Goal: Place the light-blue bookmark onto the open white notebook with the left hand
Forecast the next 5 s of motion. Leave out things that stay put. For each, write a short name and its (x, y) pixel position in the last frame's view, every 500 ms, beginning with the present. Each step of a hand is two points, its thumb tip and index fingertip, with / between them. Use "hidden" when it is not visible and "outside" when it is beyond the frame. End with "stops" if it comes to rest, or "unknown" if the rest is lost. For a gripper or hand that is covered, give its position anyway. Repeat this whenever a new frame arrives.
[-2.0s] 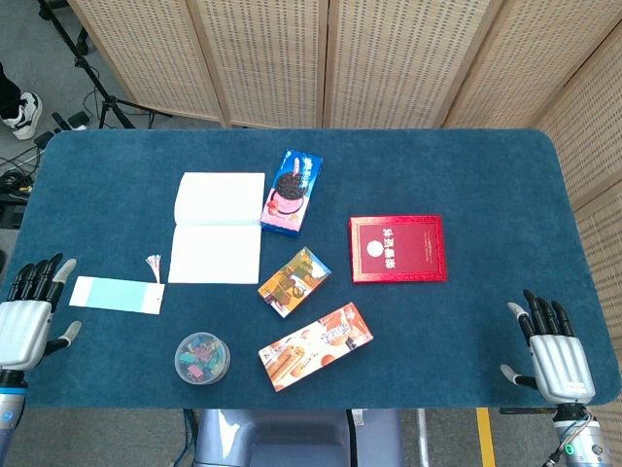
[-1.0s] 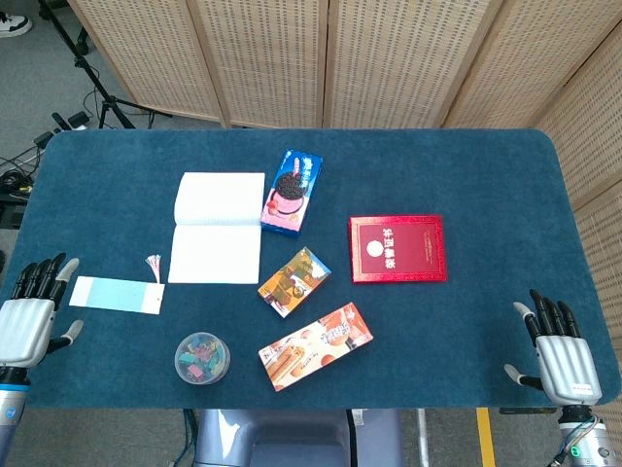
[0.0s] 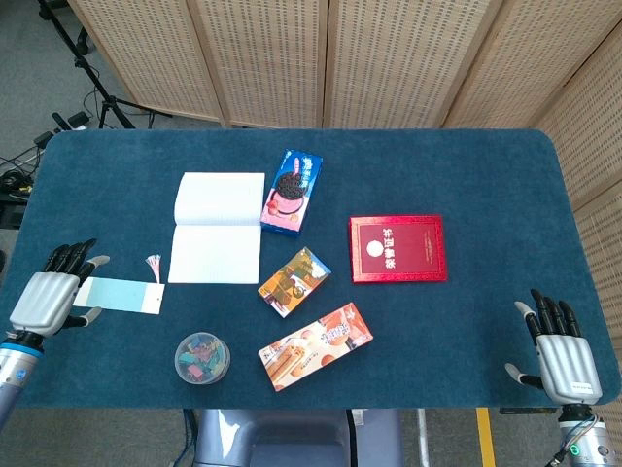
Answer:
left robot hand: (99, 309)/(108, 259) (92, 303)/(100, 262) (97, 304)/(110, 264) (99, 308)/(115, 269) (101, 312)/(119, 273) stops

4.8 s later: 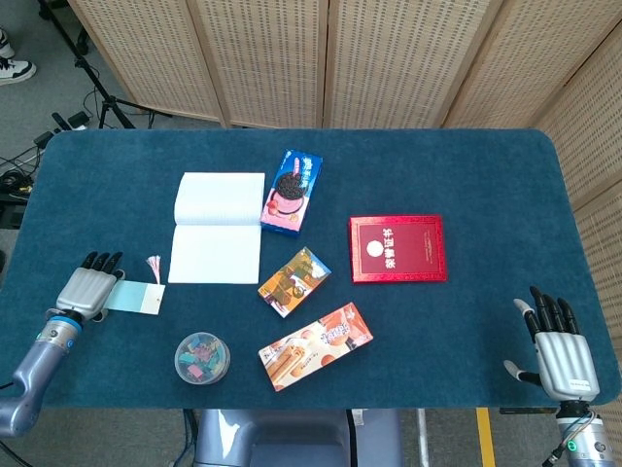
light-blue bookmark with tassel: (117, 295) (119, 286) (135, 268) (172, 250) (208, 236) (218, 228) (222, 230) (216, 239) (209, 242) stops
left robot hand: (106, 310)/(123, 277) (109, 302)/(125, 268) (124, 285)/(139, 249) (162, 267)/(177, 231) (198, 253)/(212, 218) (209, 245)/(222, 210) (213, 246)/(226, 211) (206, 255)/(220, 221) (200, 259)/(213, 225) stops
right robot hand: (505, 362)/(515, 301) (505, 363)/(516, 301) (508, 361)/(519, 299) (513, 357)/(526, 296) (521, 354)/(537, 294) stops

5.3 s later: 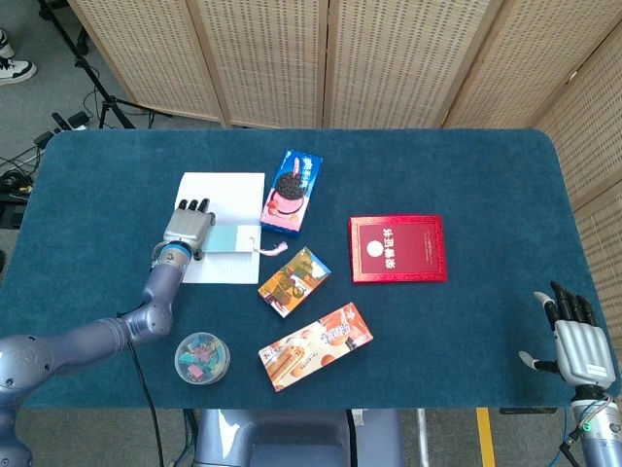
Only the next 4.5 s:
left robot hand: (203, 255)/(215, 221) (205, 255)/(216, 220) (208, 256)/(222, 210) (198, 272)/(217, 222) (178, 288)/(199, 240) (173, 293)/(193, 246) (177, 292)/(197, 245) (178, 291)/(197, 243) (173, 285)/(190, 234) (167, 278)/(182, 222)

